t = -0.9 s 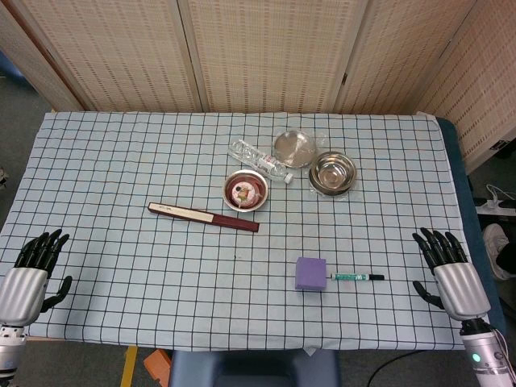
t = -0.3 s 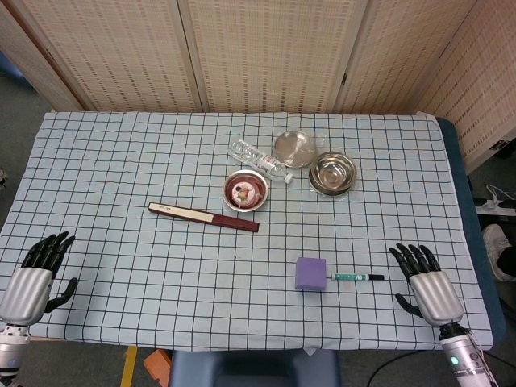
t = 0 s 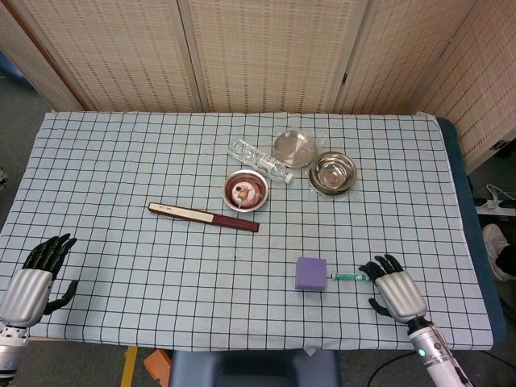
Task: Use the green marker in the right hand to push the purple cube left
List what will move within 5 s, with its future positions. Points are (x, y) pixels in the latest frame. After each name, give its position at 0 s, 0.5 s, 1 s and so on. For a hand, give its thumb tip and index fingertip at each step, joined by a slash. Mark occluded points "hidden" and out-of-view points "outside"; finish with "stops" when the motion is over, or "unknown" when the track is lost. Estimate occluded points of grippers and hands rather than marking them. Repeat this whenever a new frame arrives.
purple cube: (310, 274) (310, 274) (310, 274) (310, 274) (310, 274) (310, 274) (310, 274) (304, 273) (283, 269) (261, 261) (241, 257)
green marker with black cap: (357, 277) (357, 277) (357, 277) (361, 285) (365, 287) (371, 284) (368, 283) (345, 278) (322, 275) (300, 270) (278, 265)
right robot hand: (370, 299)/(360, 268) (351, 290)/(343, 270) (349, 287)/(343, 272) (350, 288)/(347, 279) (354, 290)/(351, 281) (361, 288)/(358, 279) (357, 287)/(355, 278) (332, 283)/(329, 274) (311, 280)/(307, 271) (289, 275)/(284, 266) (268, 270)/(263, 261)

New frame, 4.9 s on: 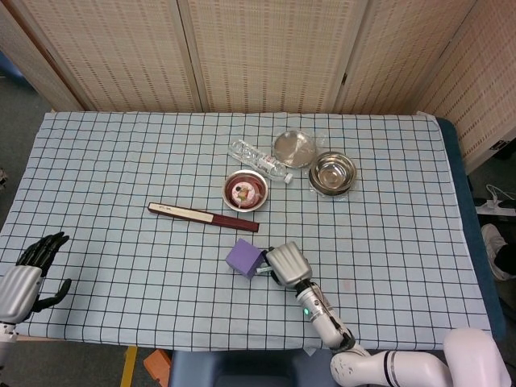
purple cube: (245, 258) (225, 252) (210, 245) (198, 241) (182, 242) (173, 243) stops
green marker with black cap: (282, 267) (263, 258) (249, 249) (238, 241) (221, 240) (213, 242) (220, 239) (274, 237) (329, 263) (341, 265) (341, 265)
right robot hand: (272, 272)/(267, 263) (252, 264)/(246, 254) (236, 254)/(231, 244) (224, 247)/(219, 237) (206, 247)/(201, 237) (197, 248)/(192, 239) (205, 245)/(199, 234) (261, 243)/(255, 226) (318, 268)/(312, 249) (335, 281)/(323, 241) (364, 277)/(358, 233)

